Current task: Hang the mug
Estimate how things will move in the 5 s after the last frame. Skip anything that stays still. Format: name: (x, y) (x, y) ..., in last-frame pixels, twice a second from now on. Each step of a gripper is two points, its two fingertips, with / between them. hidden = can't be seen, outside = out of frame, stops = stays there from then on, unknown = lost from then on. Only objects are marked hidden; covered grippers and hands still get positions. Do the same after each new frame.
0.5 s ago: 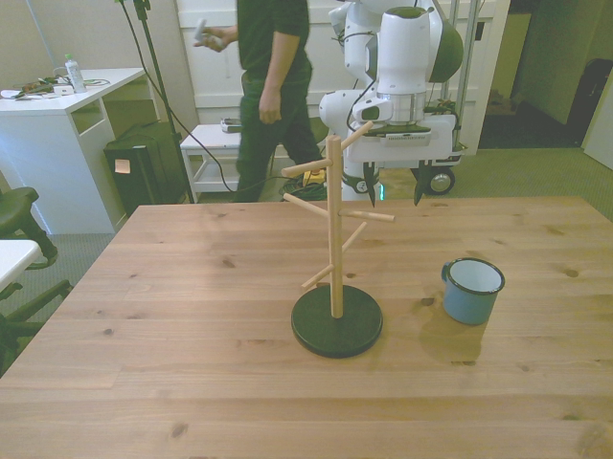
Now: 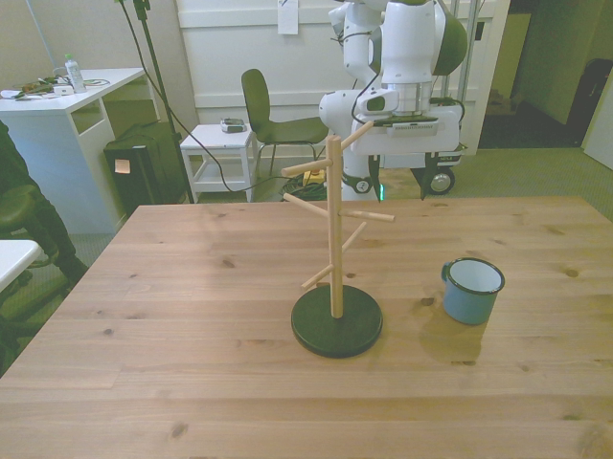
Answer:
blue enamel mug: (471, 291) (471, 291) (471, 291) (471, 291) (471, 291) (471, 291) (471, 291) (471, 291) (474, 290) (476, 281) (471, 261)
robot gripper: (379, 202)/(422, 200) (420, 208)/(463, 206) (461, 215)/(504, 213) (485, 233)/(525, 230) (477, 255)/(517, 252) (477, 270)/(514, 264) (483, 284)/(519, 278) (488, 289)/(519, 283) (493, 287)/(510, 283) (492, 279)/(499, 277) (488, 259)/(494, 257)

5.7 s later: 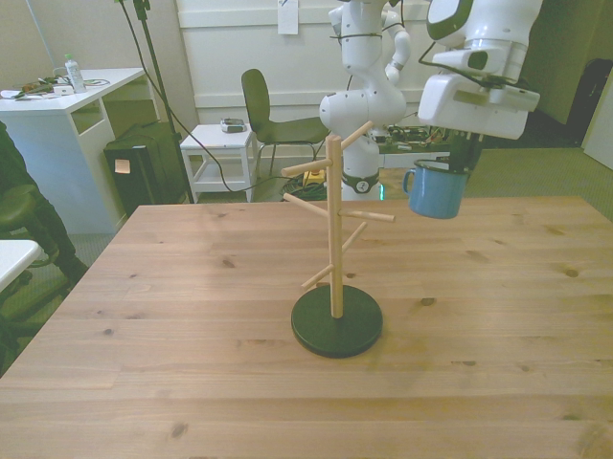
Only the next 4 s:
blue enamel mug: (437, 189) (404, 151) (400, 140) (396, 129) (392, 128) (386, 140) (381, 153) (374, 160) (365, 174)
robot gripper: (454, 179)/(461, 178) (425, 139)/(433, 139) (422, 127)/(430, 127) (418, 114)/(426, 115) (414, 113)/(423, 114) (410, 128)/(419, 129) (405, 143)/(415, 143) (400, 161)/(412, 159) (390, 158)/(416, 157)

